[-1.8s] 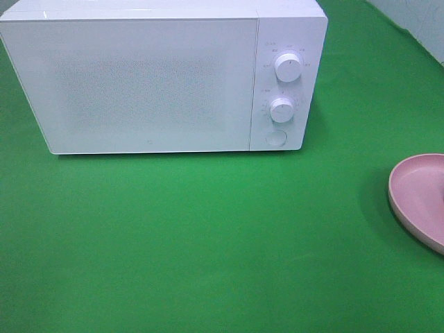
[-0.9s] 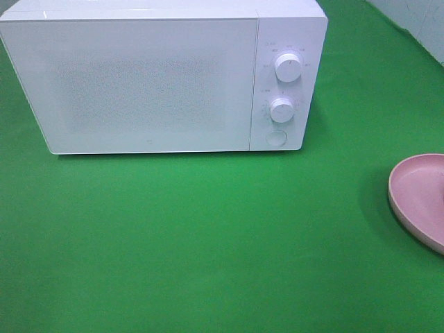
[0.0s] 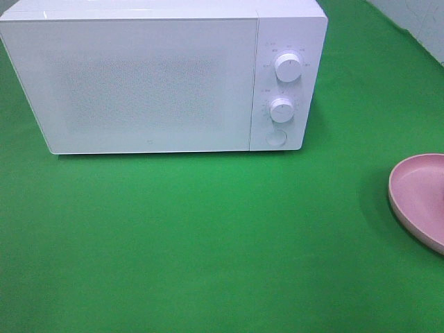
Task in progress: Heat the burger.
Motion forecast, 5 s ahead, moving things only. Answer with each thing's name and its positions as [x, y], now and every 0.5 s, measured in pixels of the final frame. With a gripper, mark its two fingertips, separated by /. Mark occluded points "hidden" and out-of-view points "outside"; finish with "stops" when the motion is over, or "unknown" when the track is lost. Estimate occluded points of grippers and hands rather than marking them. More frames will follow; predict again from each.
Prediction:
black robot gripper: outside outside outside [414, 61]/[418, 60] [413, 85]/[416, 84] [371, 111]/[375, 110] [326, 134]/[330, 132] [285, 140]/[289, 139] [275, 139]/[279, 139] [285, 134]/[288, 136] [294, 142]/[295, 146]

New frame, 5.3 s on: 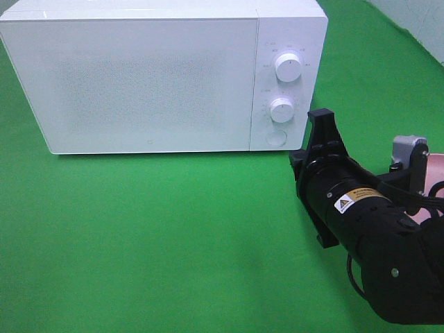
white microwave door: [139, 87] [139, 87] [139, 87] [139, 87] [139, 87] [139, 87] [139, 87] [139, 87] [134, 99] [127, 112] [101, 135]
black robot gripper: [293, 153]/[293, 157] [288, 149]/[288, 153] [283, 144]/[283, 148] [281, 141]/[281, 145] [281, 139]/[281, 143] [277, 136]/[277, 140] [275, 135]/[275, 139] [274, 135]/[274, 139] stops

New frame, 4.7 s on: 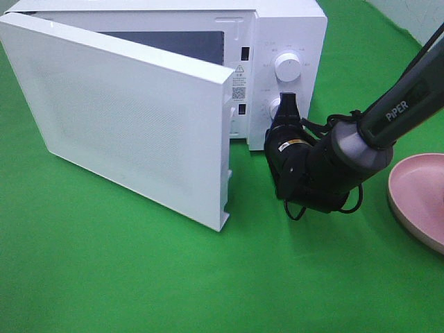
white microwave door: [125, 118] [85, 146] [73, 153] [61, 160] stops
black robot gripper: [271, 134]/[271, 138] [271, 134]/[271, 138] [272, 134]/[272, 138] [272, 133]/[272, 137] [270, 141]/[270, 145] [272, 163]/[273, 167] [270, 185]/[273, 189] [308, 193]/[319, 193] [346, 201]/[365, 198] [370, 203]/[409, 190] [387, 199]/[437, 184]

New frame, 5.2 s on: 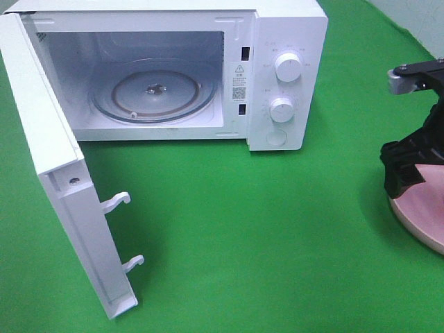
pink plate: [443, 205] [443, 205] [443, 205] [443, 205] [443, 205] [443, 204] [443, 202] [443, 199] [443, 199] [443, 198] [443, 194]
black robot gripper: [394, 197]/[443, 184] [375, 211]/[438, 195] [372, 215]/[431, 200] [369, 218]/[423, 205] [375, 218]/[413, 208] [392, 212]/[401, 207] [398, 213]/[407, 207] [407, 216]/[416, 209] [410, 219]/[419, 212] [411, 220]/[421, 212] [415, 220]/[425, 212]

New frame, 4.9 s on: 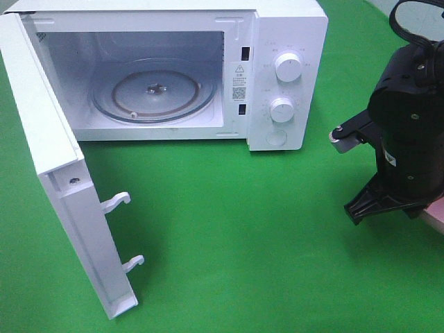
pink plate: [443, 194] [443, 194] [443, 198] [443, 204] [423, 205] [392, 197] [367, 192] [333, 194] [296, 202] [282, 202] [273, 195]
burger: hidden hidden hidden [443, 179] [437, 178] [404, 167] [373, 155] [330, 153] [284, 156] [268, 159] [255, 154]
black robot gripper: [413, 218]/[423, 210] [423, 229]/[432, 219] [427, 230]/[435, 219] [429, 229]/[436, 218] [422, 232]/[427, 220] [407, 234]/[411, 222] [389, 232]/[392, 221] [362, 233]/[365, 222] [335, 239]/[338, 228] [326, 237]/[329, 226] [322, 225]/[325, 214]

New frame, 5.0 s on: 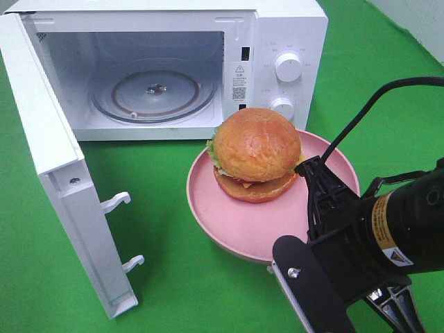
pink plate: [273, 195] [272, 198] [272, 201] [258, 188] [234, 166] [215, 164] [191, 153] [176, 144] [165, 139] [160, 124] [150, 107]
burger: [255, 154] [253, 159] [252, 164] [240, 153] [221, 131] [201, 130] [180, 119] [164, 114] [155, 110] [151, 96] [144, 74]
black robot gripper: [322, 225]/[325, 214] [326, 226]/[329, 216] [330, 228]/[333, 217] [314, 212]/[317, 202] [287, 189]/[290, 179] [262, 185]/[264, 175] [232, 173]/[235, 163] [212, 163]/[215, 154] [196, 157]/[199, 148] [187, 142]/[190, 133] [177, 124]/[180, 115]

